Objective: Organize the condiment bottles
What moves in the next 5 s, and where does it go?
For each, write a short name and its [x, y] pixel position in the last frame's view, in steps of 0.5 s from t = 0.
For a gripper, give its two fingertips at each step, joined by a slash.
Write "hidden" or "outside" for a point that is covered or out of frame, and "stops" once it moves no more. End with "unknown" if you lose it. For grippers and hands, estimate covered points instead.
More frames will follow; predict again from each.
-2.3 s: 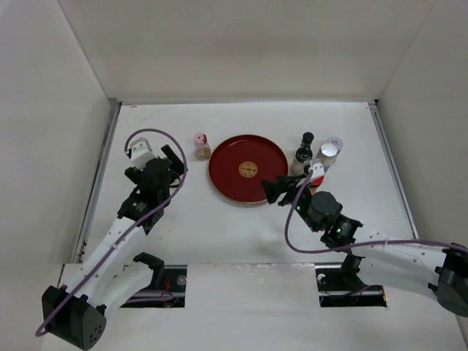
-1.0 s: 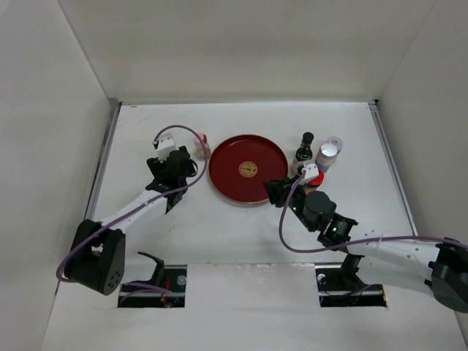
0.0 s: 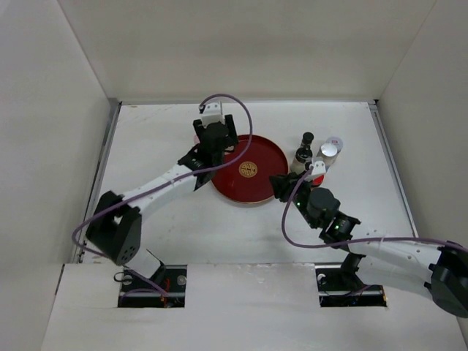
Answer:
grey-topped glass grinder: [222, 140] [234, 143] [230, 141] stops
pink-capped shaker: [202, 146] [202, 146] [202, 146] hidden hidden hidden hidden hidden hidden [219, 162] [219, 162]
red-lidded sauce jar: [313, 184] [313, 184] [313, 184] [313, 184] [313, 184] [313, 184] [313, 183] [310, 183] [306, 184] [302, 185] [302, 187]
robot's left gripper: [212, 130]/[229, 127] [228, 136]/[243, 135] [223, 131]/[246, 129] [199, 122]/[224, 118] [190, 142]/[210, 138] [190, 142]/[202, 140] [213, 149]/[225, 148] [212, 157]/[225, 157] [202, 158]/[228, 157] [194, 164]/[219, 160] [195, 162]/[219, 157]
robot's right gripper: [270, 175]/[276, 174] [273, 173]/[280, 172] [273, 173]/[280, 172] [273, 173]/[280, 173] [272, 174]/[280, 173] [272, 174]/[280, 173] [272, 174]/[280, 173] [281, 169]/[301, 170] [308, 169]/[334, 174] [301, 165]/[326, 171] [301, 167]/[326, 173]

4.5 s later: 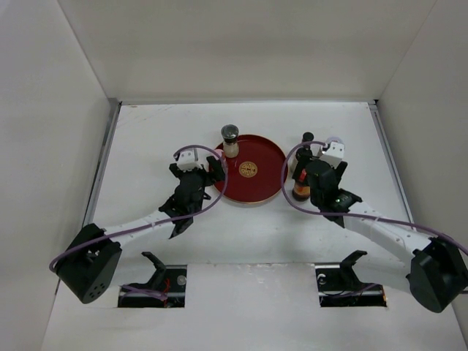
red-lidded sauce jar: [302, 185] [302, 187] [302, 187] [291, 179] [237, 179] [233, 177] stops
robot's left gripper: [194, 164]/[219, 159] [195, 162]/[219, 157] [194, 162]/[218, 157] [185, 167]/[209, 160] [167, 173]/[188, 160] [169, 173]/[190, 160] [170, 174]/[191, 162] stops
robot's right gripper: [301, 165]/[326, 171] [301, 167]/[326, 173] [292, 180]/[313, 182] [283, 170]/[303, 170] [229, 176]/[246, 170] [218, 170]/[241, 163] [302, 140]/[327, 147] [318, 145]/[340, 154] [332, 140]/[349, 148] [282, 113]/[301, 115] [240, 135]/[256, 132]

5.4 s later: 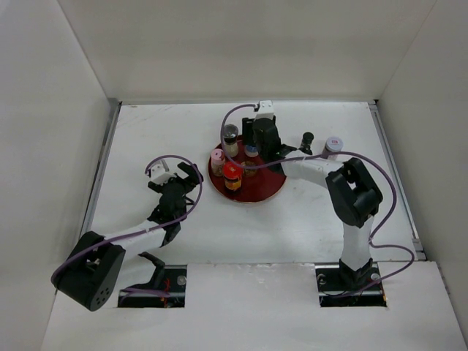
black-capped bottle of white powder: [301, 162] [301, 162] [301, 162] [300, 161] [280, 155] [246, 159] stops
small dark spice bottle: [306, 144] hidden hidden hidden hidden [306, 144] [306, 144] hidden hidden hidden [269, 148]
robot's right gripper: [246, 130]/[261, 129] [242, 125]/[264, 124] [299, 123]/[323, 130] [297, 149]/[312, 153] [274, 142]/[291, 143] [237, 148]/[252, 146] [241, 134]/[264, 134] [297, 130]/[317, 135] [301, 135]/[312, 138] [273, 129]/[284, 130] [266, 142]/[277, 142]

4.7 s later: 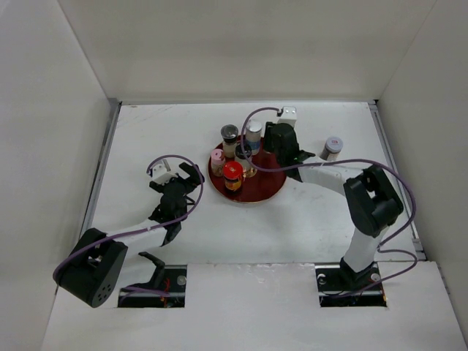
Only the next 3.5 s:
white-lidded jar: [331, 149] [331, 149] hidden hidden hidden hidden hidden [263, 169]
robot's right gripper: [267, 136]/[278, 136] [263, 143]/[279, 143] [307, 117]/[330, 125] [324, 141]/[345, 151] [319, 148]/[334, 154] [264, 161]/[281, 161] [256, 169]/[272, 167] [254, 155]/[278, 153]

